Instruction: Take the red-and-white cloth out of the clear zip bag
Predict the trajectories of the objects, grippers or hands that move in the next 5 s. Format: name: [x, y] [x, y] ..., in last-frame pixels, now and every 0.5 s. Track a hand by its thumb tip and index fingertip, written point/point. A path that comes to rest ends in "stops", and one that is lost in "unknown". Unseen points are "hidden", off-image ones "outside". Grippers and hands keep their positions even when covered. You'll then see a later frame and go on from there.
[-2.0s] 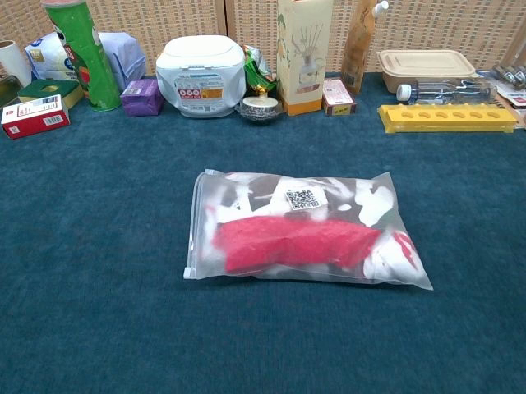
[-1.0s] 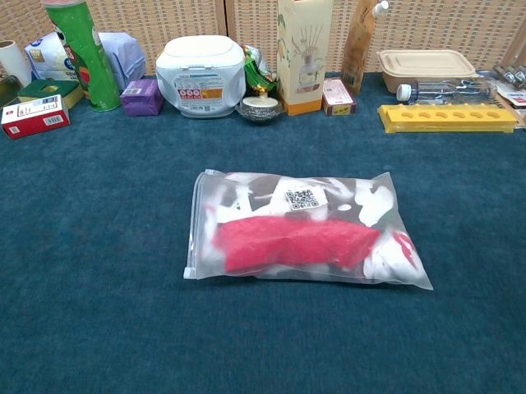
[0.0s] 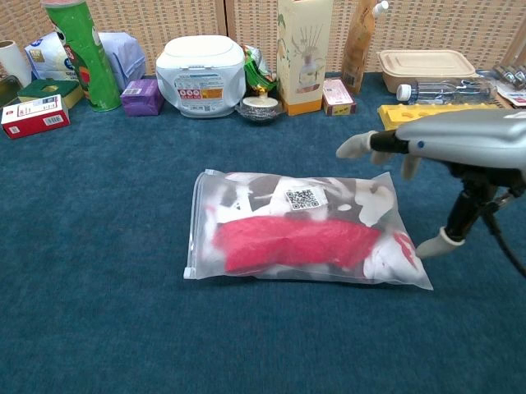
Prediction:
clear zip bag: [302, 230] [302, 230] [305, 230] [280, 228] [292, 214] [292, 187] [284, 171] [264, 169] [249, 162] [247, 163] [253, 166]
red-and-white cloth: [306, 228] [306, 228] [307, 229] [283, 229] [292, 222] [294, 195] [288, 179] [272, 178] [257, 171] [254, 173] [260, 175]
left robot hand: outside outside outside outside outside outside [0, 98]/[30, 56] [67, 117]/[105, 82] [117, 121]/[168, 85] [130, 120]/[184, 85] [151, 117]/[184, 95]
right robot hand: [417, 253]/[339, 154] [358, 259]/[290, 172] [362, 259]/[297, 182] [327, 250]/[282, 186] [317, 231]/[296, 174] [327, 201]/[306, 148] [330, 191]/[306, 135] [324, 193]/[295, 134] [312, 186]/[285, 127] [307, 188]/[279, 127] [309, 192]/[284, 134]

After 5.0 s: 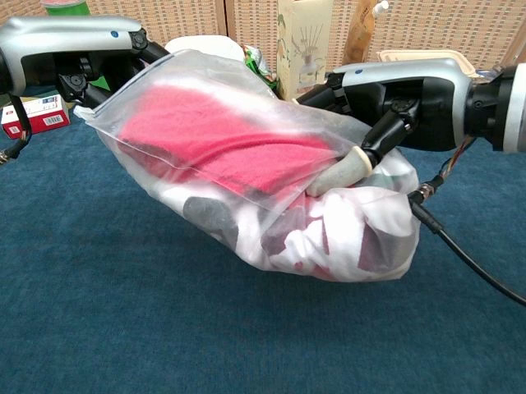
clear zip bag: [253, 166] [255, 169] [261, 178] [270, 207] [267, 240] [262, 245] [259, 243] [258, 244] [257, 245] [260, 246] [264, 250]
red-and-white cloth: [260, 175] [261, 175] [267, 184] [273, 212] [268, 240] [263, 244] [260, 242] [259, 243] [258, 245] [261, 245] [265, 249]
left robot hand: [151, 117]/[184, 95] [145, 120]/[178, 108] [154, 134]/[182, 121] [180, 176]/[195, 163] [188, 183]/[198, 172] [185, 179]/[195, 170] [182, 176]/[192, 167] [181, 176]/[190, 168] [182, 179]/[190, 171] [184, 181]/[192, 172] [188, 185]/[196, 176]
right robot hand: [309, 192]/[284, 134] [308, 192]/[285, 138] [314, 200]/[288, 148] [341, 213]/[297, 160] [379, 203]/[324, 142] [414, 224]/[368, 172] [436, 248]/[404, 204] [432, 274]/[385, 225] [427, 305]/[362, 261] [397, 320]/[332, 284] [364, 332]/[297, 306]

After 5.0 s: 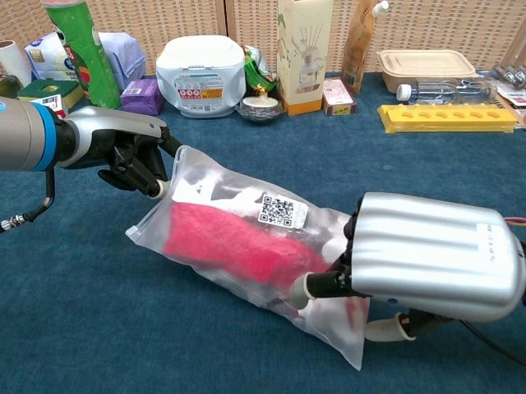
clear zip bag: [264, 250] [265, 250] [265, 251] [266, 253] [266, 247] [274, 238] [278, 218] [293, 207] [317, 185] [367, 185] [385, 172]
red-and-white cloth: [265, 249] [266, 249] [266, 249] [265, 250] [265, 242] [261, 232] [245, 207] [219, 181] [189, 139] [175, 143] [176, 160]
left robot hand: [188, 185]/[196, 176] [188, 185]/[196, 176] [190, 185]/[198, 176] [192, 186]/[199, 177] [190, 175]/[197, 167] [175, 163]/[181, 157] [155, 138]/[162, 133] [126, 104]/[134, 98] [100, 57]/[108, 51] [104, 66]/[111, 60] [118, 85]/[124, 80]
right robot hand: [364, 332]/[297, 306] [356, 328]/[304, 315] [341, 330]/[312, 325] [336, 332]/[316, 329] [340, 319]/[325, 319] [363, 300]/[351, 303] [383, 273]/[371, 274] [395, 254]/[383, 255] [417, 222]/[407, 225] [457, 202]/[446, 204] [479, 181]/[469, 183]

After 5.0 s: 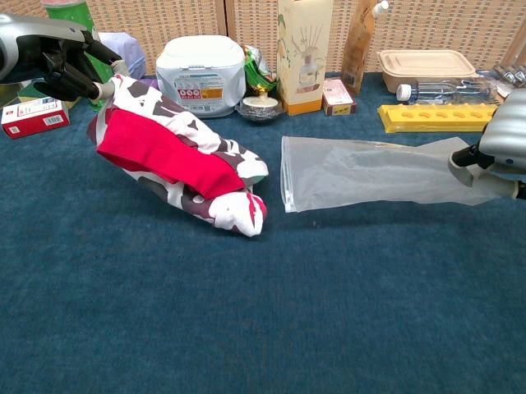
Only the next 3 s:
clear zip bag: [385, 172] [350, 166] [345, 167] [344, 173] stops
red-and-white cloth: [176, 160] [174, 166] [168, 182] stops
left robot hand: [118, 85]/[124, 80] [100, 101]/[126, 72] [64, 109]/[94, 46] [29, 103]/[60, 42] outside outside outside
right robot hand: [479, 181]/[469, 183] [493, 206]/[418, 153] [488, 203]/[414, 127] [494, 172]/[437, 75] [524, 160]/[489, 66] outside outside

